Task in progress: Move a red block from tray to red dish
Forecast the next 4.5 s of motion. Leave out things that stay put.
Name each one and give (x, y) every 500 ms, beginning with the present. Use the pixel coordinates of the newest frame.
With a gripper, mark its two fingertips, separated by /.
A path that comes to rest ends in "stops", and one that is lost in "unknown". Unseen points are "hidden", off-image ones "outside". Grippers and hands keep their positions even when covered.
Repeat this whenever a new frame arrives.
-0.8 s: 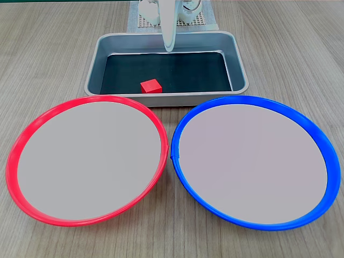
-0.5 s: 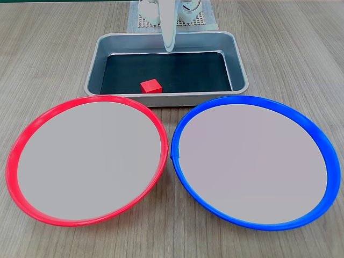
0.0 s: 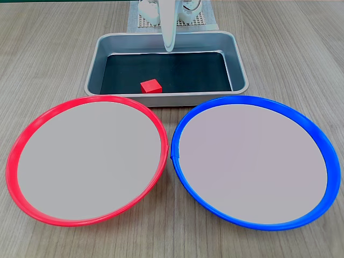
red block: (152, 89) (152, 89) (152, 89) (152, 89) (151, 84) (134, 86) (72, 131) (104, 162) (117, 174) (117, 174)
white robot gripper: (169, 49)/(169, 51) (172, 54)/(171, 53) (141, 42)/(141, 40) (135, 62)/(147, 68) (139, 77)/(157, 88) (129, 81)/(140, 93) (74, 115)/(71, 127) (94, 83)/(93, 85) (140, 59)/(138, 57) (162, 51)/(161, 49)

